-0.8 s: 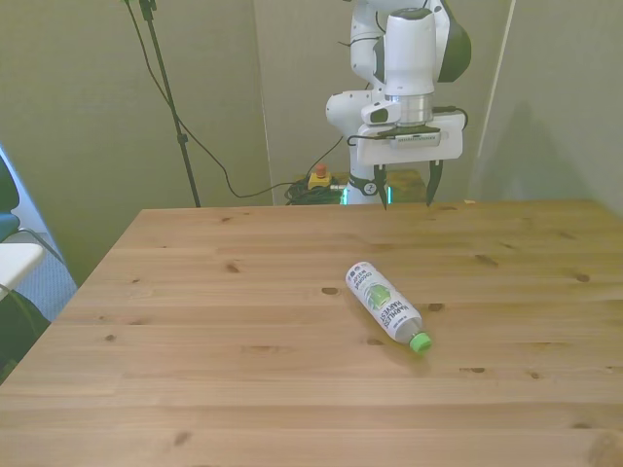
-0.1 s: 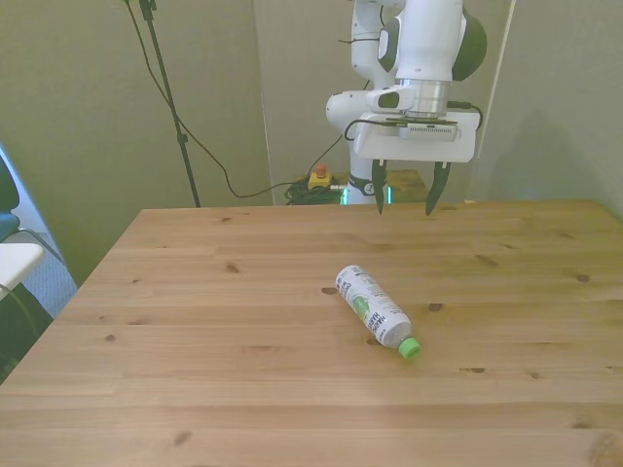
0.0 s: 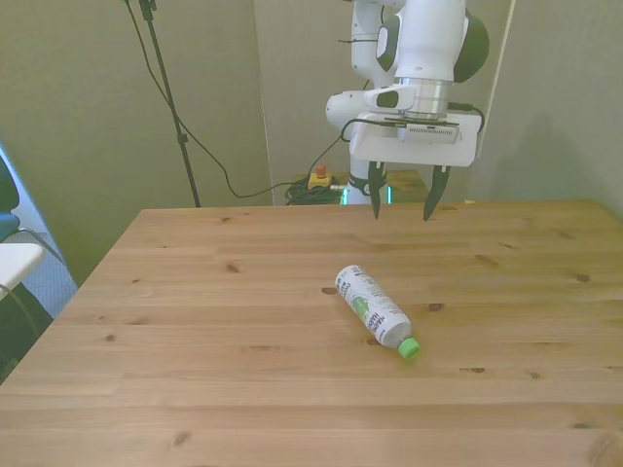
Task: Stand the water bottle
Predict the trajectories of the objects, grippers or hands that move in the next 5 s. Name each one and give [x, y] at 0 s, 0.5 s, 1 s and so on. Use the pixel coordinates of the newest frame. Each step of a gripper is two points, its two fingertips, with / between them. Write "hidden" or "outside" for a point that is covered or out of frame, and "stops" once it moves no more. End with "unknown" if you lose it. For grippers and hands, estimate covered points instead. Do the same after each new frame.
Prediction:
white bottle with green cap: [376, 309] [376, 309] [376, 309] [376, 309] [375, 310] [373, 311] [385, 303] [422, 281] [431, 293] [414, 333] [411, 350]
robot gripper: [377, 219]/[425, 221] [367, 277]/[422, 281] [377, 318]/[430, 321] [382, 352]/[434, 353] [375, 355]/[421, 357] [371, 355]/[403, 357] [377, 339]/[402, 341] [410, 295]/[437, 302] [416, 283]/[444, 295] [400, 298]/[427, 317] [401, 306]/[427, 328]

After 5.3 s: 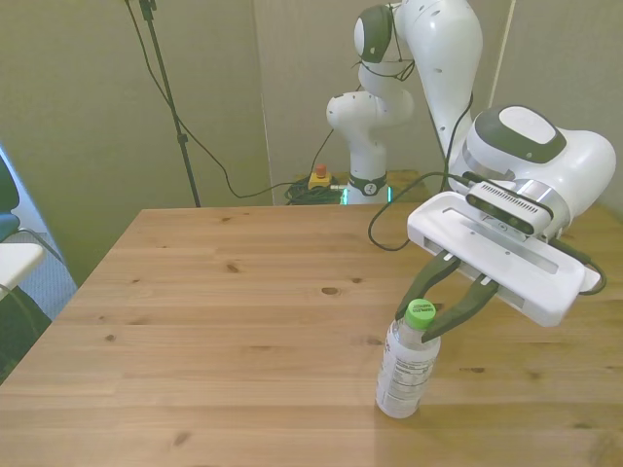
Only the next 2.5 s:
white bottle with green cap: [408, 362] [402, 358] [396, 354] stops
robot gripper: [396, 320]/[422, 341] [388, 314]/[425, 346] [379, 308]/[427, 350] [375, 304]/[430, 352] [371, 292]/[427, 341] [375, 244]/[433, 278]

